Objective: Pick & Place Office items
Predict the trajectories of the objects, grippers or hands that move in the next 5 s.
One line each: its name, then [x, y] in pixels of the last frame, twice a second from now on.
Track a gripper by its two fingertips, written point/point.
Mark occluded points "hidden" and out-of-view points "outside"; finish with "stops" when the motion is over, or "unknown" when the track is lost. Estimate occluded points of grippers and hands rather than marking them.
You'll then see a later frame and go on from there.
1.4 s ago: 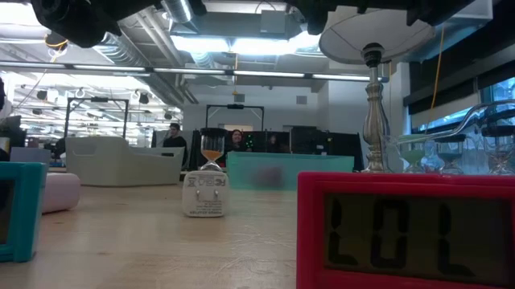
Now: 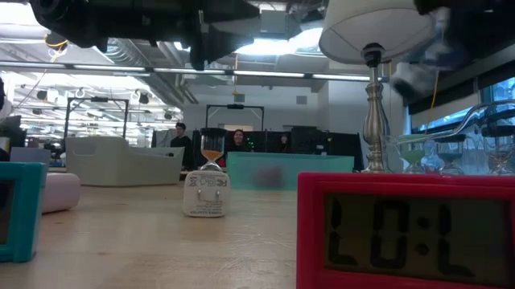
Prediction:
hourglass with purple sand: [500, 158] [487, 158] [474, 157] [457, 155] [435, 151] [426, 151] [434, 159] [439, 161] stops
robot's left gripper: [252, 39]/[257, 13] [251, 52]/[257, 27] [252, 51]/[257, 25] [251, 58]/[257, 35] [250, 67]/[256, 47] [250, 69]/[256, 49] [250, 69]/[256, 50] [249, 69]/[256, 50] [237, 108]/[244, 101] [223, 125]/[228, 125] [214, 135]/[219, 133]
robot's right gripper: [447, 42]/[453, 60] [513, 71]/outside [491, 121]/[491, 119] [473, 136]/[470, 133] [440, 123]/[441, 123] [435, 132]/[437, 131] [439, 140]/[440, 137] [407, 112]/[411, 109] [375, 62]/[384, 61] [376, 53]/[384, 53] [375, 53]/[383, 53]

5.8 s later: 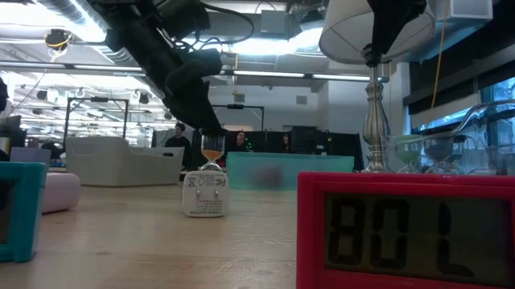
hourglass with orange sand: [212, 161] [234, 127] [233, 59] [233, 13] [244, 2] hidden hidden hidden hidden hidden hidden
robot's left gripper: [215, 136]/[218, 133] [231, 109]/[236, 103] [222, 10]/outside outside outside outside outside outside outside outside outside
robot's right gripper: [374, 53]/[382, 53] [362, 50]/[371, 49] [315, 51]/[324, 43] [265, 60]/[276, 71] outside/[263, 21] outside outside outside outside outside outside

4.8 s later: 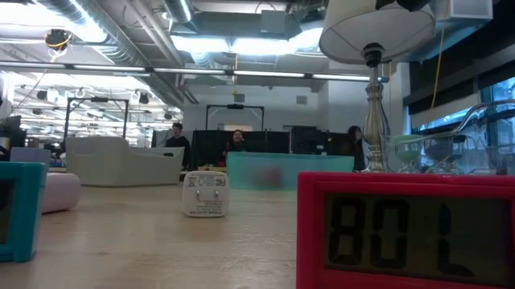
hourglass with orange sand: hidden hidden hidden [464, 95] [475, 108] [495, 132] [509, 150] [510, 156] stops
robot's left gripper: outside outside [202, 8]/outside [198, 30]/[209, 23] [195, 46]/[206, 42] [193, 51]/[204, 48] [191, 53]/[202, 50] [190, 55]/[201, 52] [190, 55]/[201, 52] [193, 61]/[193, 51] [83, 98]/[91, 89]
robot's right gripper: outside outside [337, 20]/[341, 46] [456, 86]/[473, 96] [495, 73]/[511, 87] outside outside outside outside [449, 78]/[454, 81] [386, 50]/[395, 56]

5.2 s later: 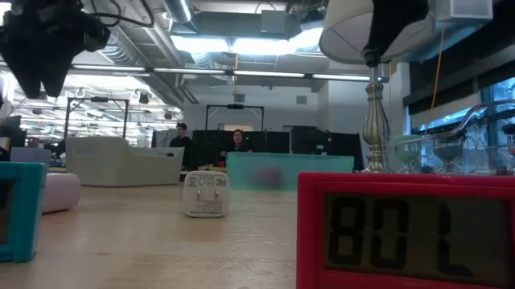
flat lavender box: [30, 163] [29, 163] [28, 163] [29, 163] [37, 161] [103, 131] [202, 103] [227, 128] [252, 154] [246, 158] [249, 167]
robot's left gripper: [33, 98]/[52, 97] [29, 126]/[59, 126] [23, 143]/[55, 147] [12, 167]/[44, 173] [36, 166]/[49, 170] [95, 136]/[104, 135] [231, 91]/[236, 86] [249, 135]/[255, 133] [248, 152]/[254, 151] [242, 156]/[247, 155] [241, 157]/[248, 155]
robot's right gripper: [371, 49]/[380, 54] [357, 52]/[365, 50] [355, 53]/[363, 50] [354, 52]/[362, 49] [349, 50]/[357, 47] [348, 49]/[356, 47] [342, 46]/[352, 45] [328, 37]/[341, 38] stops

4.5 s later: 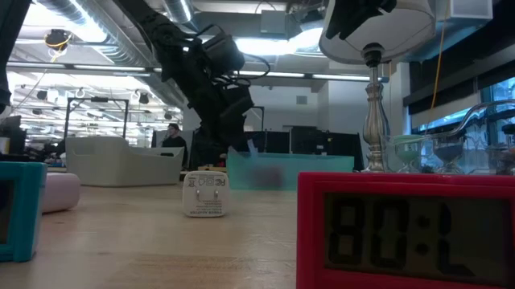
flat lavender box: [246, 158] [249, 167] [251, 174] stops
pink power bank: [48, 193] [48, 193] [48, 193] [48, 193] [48, 193] [48, 193] [48, 193] [47, 193] [38, 193] [71, 181] [191, 135]
robot's left gripper: [242, 156]/[247, 155] [241, 157]/[248, 155] [248, 112]/[254, 105] [170, 115]/[150, 101] [104, 110]/[47, 100] [60, 78]/outside [46, 151]/outside [42, 155]/outside [37, 209]/outside [62, 210]/outside [213, 134]/[180, 150]

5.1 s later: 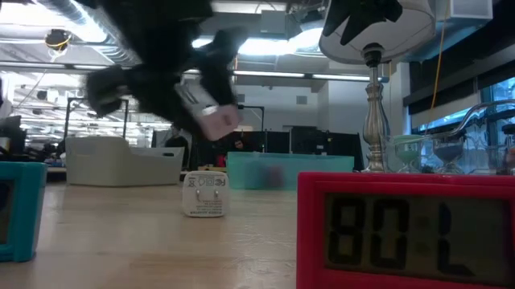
pink power bank: [217, 122] [238, 125] [248, 139] [246, 161] [248, 171] stops
white and green power adapter: [206, 193] [206, 193] [206, 193] [206, 193] [206, 193] [206, 193] [206, 193] [206, 193] [206, 193] [198, 193] [234, 162]
robot's left gripper: [235, 122]/[208, 139] [281, 98]/[283, 104] [259, 137]/[266, 137] [257, 158]/[264, 159] [255, 156]/[265, 157] [253, 93]/[253, 80] [209, 78]/[176, 55] [223, 79]/[171, 71] [233, 173]/[173, 180] [209, 198]/[156, 200] [239, 166]/[215, 168]
robot's right gripper: [325, 35]/[342, 43] [326, 36]/[340, 42] [326, 35]/[340, 37] [326, 35]/[341, 36] [326, 35]/[341, 36] [326, 36]/[340, 39] [331, 55]/[342, 58] [332, 62]/[336, 73] [331, 53]/[333, 67] stops

